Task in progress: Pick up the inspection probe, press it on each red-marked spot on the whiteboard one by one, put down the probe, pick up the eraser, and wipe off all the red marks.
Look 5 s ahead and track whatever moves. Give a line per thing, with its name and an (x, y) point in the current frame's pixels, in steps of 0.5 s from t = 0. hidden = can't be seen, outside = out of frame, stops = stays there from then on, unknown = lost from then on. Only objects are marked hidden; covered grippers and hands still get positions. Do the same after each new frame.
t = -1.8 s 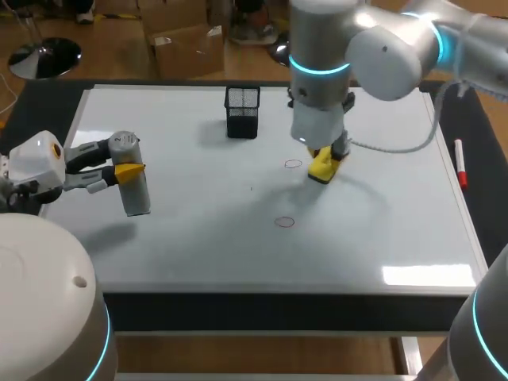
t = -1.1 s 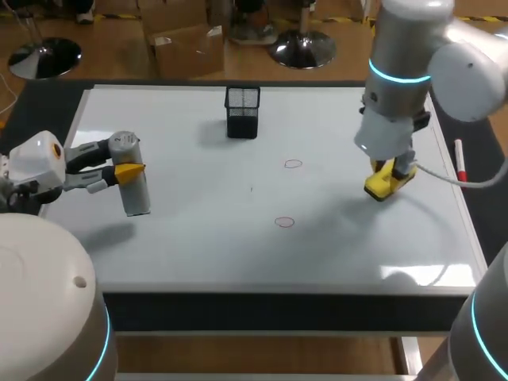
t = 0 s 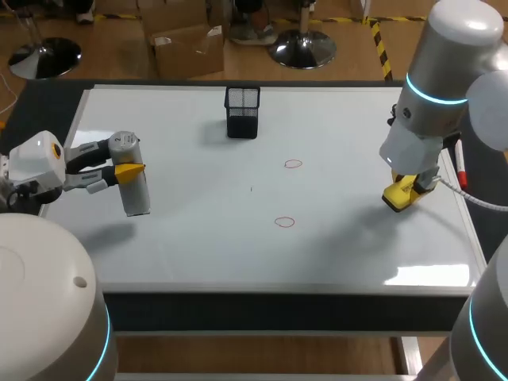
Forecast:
gray inspection probe: (130, 173) (166, 152) (225, 141) (269, 134) (295, 128) (299, 127) (298, 131) (298, 131) (297, 131) (299, 106) (302, 74)
robot's left gripper: (133, 152) (169, 131) (235, 119) (280, 113) (304, 110) (308, 108) (306, 112) (307, 114) (305, 114) (308, 97) (308, 54)

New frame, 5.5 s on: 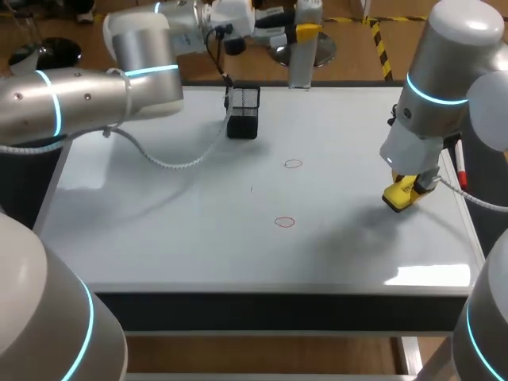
yellow whiteboard eraser: (407, 191) (407, 191) (407, 191) (401, 187) (346, 166) (300, 158) (283, 159) (288, 161) (298, 164) (313, 164) (332, 160)
robot's right gripper: (407, 190) (407, 190) (407, 190) (401, 186) (345, 163) (297, 157) (281, 158) (283, 164) (296, 165) (311, 166) (331, 160)

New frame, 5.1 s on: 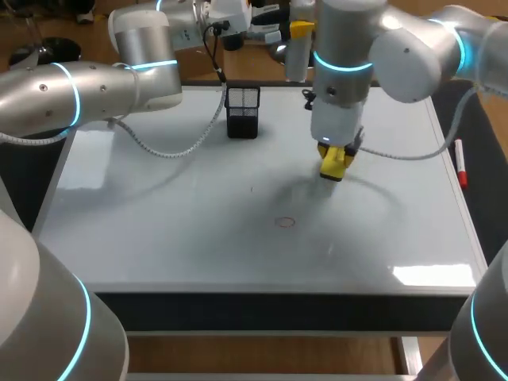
gray inspection probe: (299, 37) (299, 37) (299, 37) (299, 37) (300, 43) (300, 61) (296, 101) (291, 141) (288, 168) (286, 176) (285, 182)
yellow whiteboard eraser: (336, 160) (376, 172) (408, 191) (414, 194) stops
robot's left gripper: (307, 15) (307, 15) (307, 15) (307, 15) (309, 21) (311, 38) (309, 82) (297, 130) (300, 150) (294, 158) (293, 162)
robot's right gripper: (338, 159) (381, 171) (409, 190) (417, 193) stops

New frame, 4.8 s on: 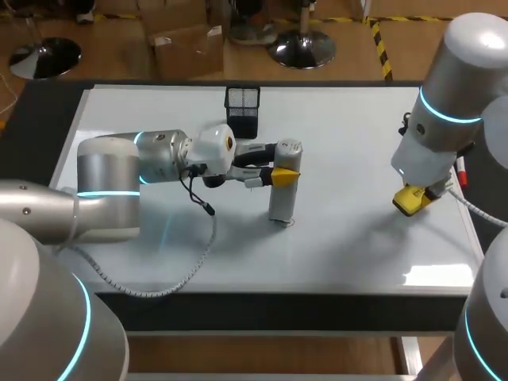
gray inspection probe: (285, 181) (285, 182) (285, 184) (279, 179) (263, 163) (248, 148) (228, 131) (204, 110) (194, 98) stops
yellow whiteboard eraser: (418, 196) (418, 196) (418, 196) (418, 196) (418, 196) (418, 196) (418, 196) (418, 196) (418, 196) (409, 195) (395, 194)
robot's left gripper: (294, 160) (294, 166) (295, 166) (293, 167) (293, 162) (267, 135) (234, 108) (206, 91) (198, 78) stops

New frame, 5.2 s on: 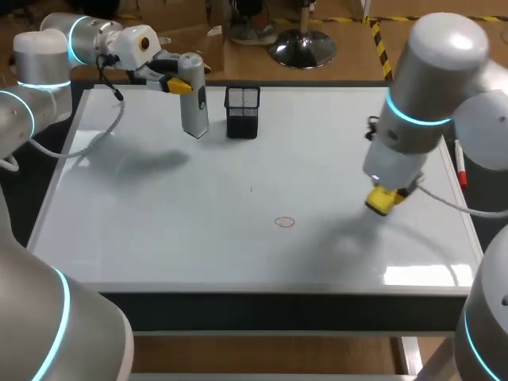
yellow whiteboard eraser: (389, 194) (333, 195) (296, 209) (288, 211) (280, 213) (273, 216) (279, 218) (293, 220) (310, 219) (317, 208) (318, 206)
robot's right gripper: (389, 192) (333, 194) (297, 209) (293, 209) (284, 212) (271, 217) (276, 219) (295, 221) (311, 221) (319, 207) (320, 207)

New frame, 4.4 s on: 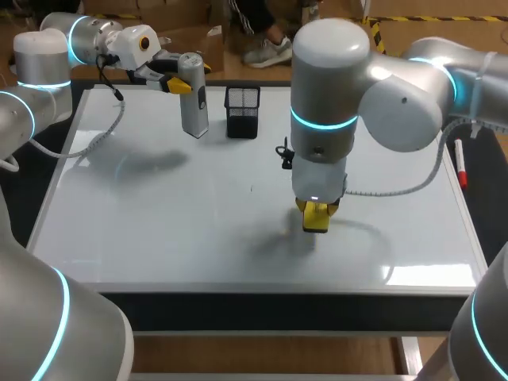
yellow whiteboard eraser: (317, 209) (318, 207) (324, 178) (323, 150) (318, 131) (310, 124) (306, 126) stops
robot's right gripper: (318, 210) (320, 207) (327, 181) (325, 151) (320, 131) (310, 124) (307, 126) (307, 127) (317, 120) (347, 103) (363, 85)

